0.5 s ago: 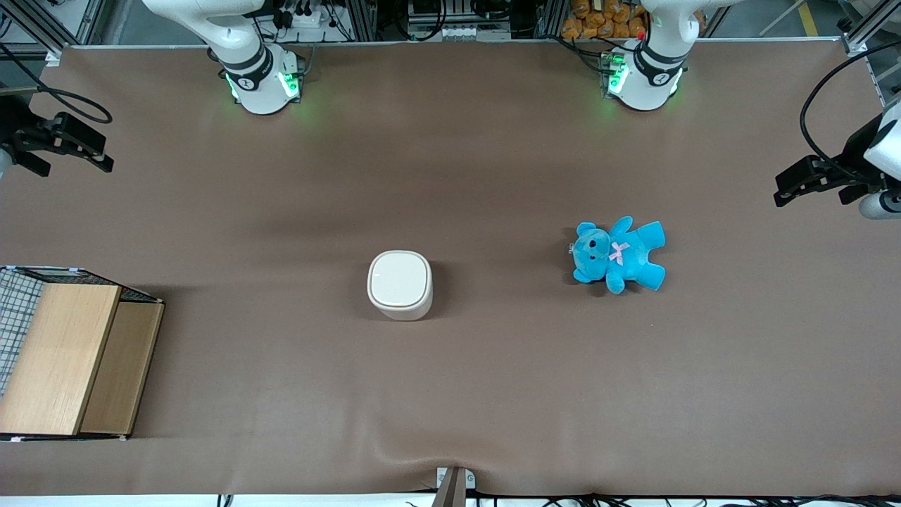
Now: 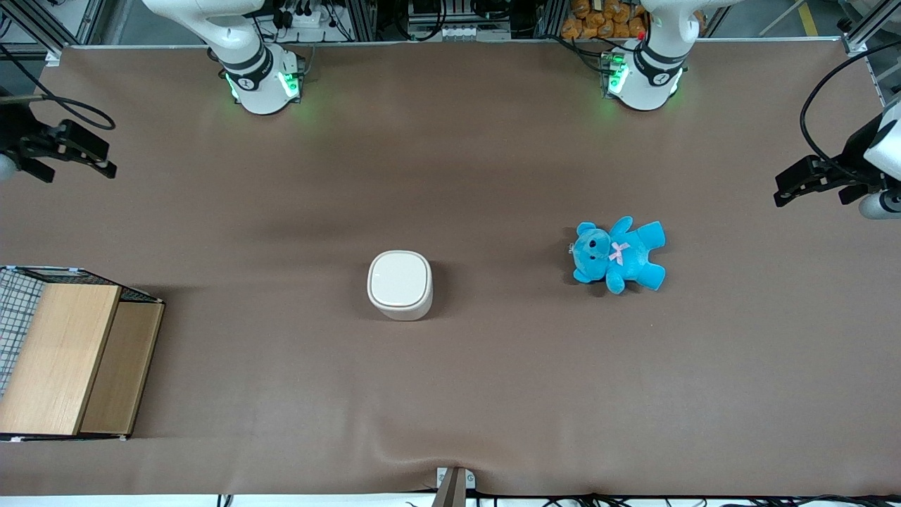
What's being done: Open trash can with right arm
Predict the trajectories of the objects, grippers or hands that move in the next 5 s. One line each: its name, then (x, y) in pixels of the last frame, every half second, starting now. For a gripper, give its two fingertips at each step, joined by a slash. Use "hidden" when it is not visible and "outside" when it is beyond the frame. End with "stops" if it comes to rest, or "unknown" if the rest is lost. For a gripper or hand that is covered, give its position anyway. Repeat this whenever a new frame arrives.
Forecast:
gripper: (58, 178)/(114, 174) (120, 189)/(175, 184) (208, 220)/(259, 215) (273, 247)/(304, 243) (321, 252)/(337, 251) (350, 265)/(363, 264) (361, 281)/(373, 280) (369, 283)/(379, 281) stops

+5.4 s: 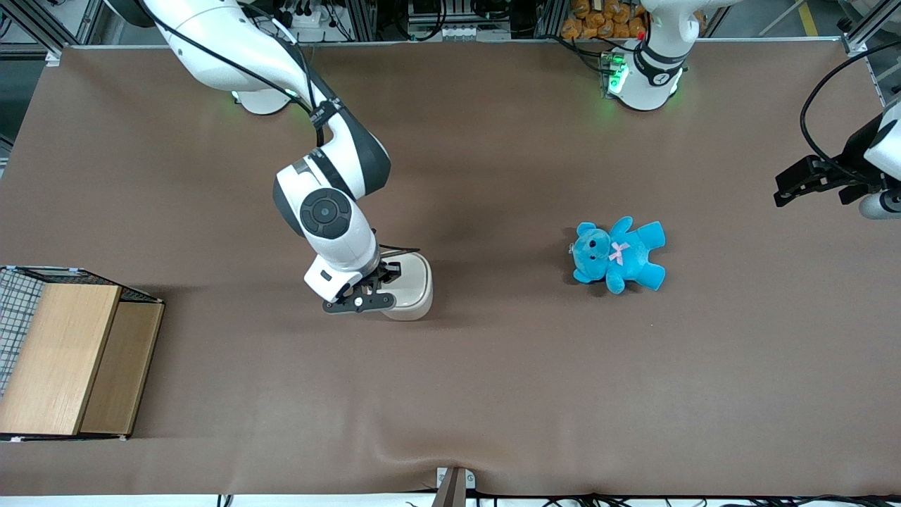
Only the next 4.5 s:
gripper: (372, 285)/(379, 285) (368, 285)/(382, 283) (362, 275)/(377, 274) (311, 264)/(348, 264) (212, 251)/(266, 250) (125, 228)/(181, 226) (74, 208)/(133, 206) (66, 193)/(125, 191) (48, 185)/(107, 185) (48, 185)/(107, 186)

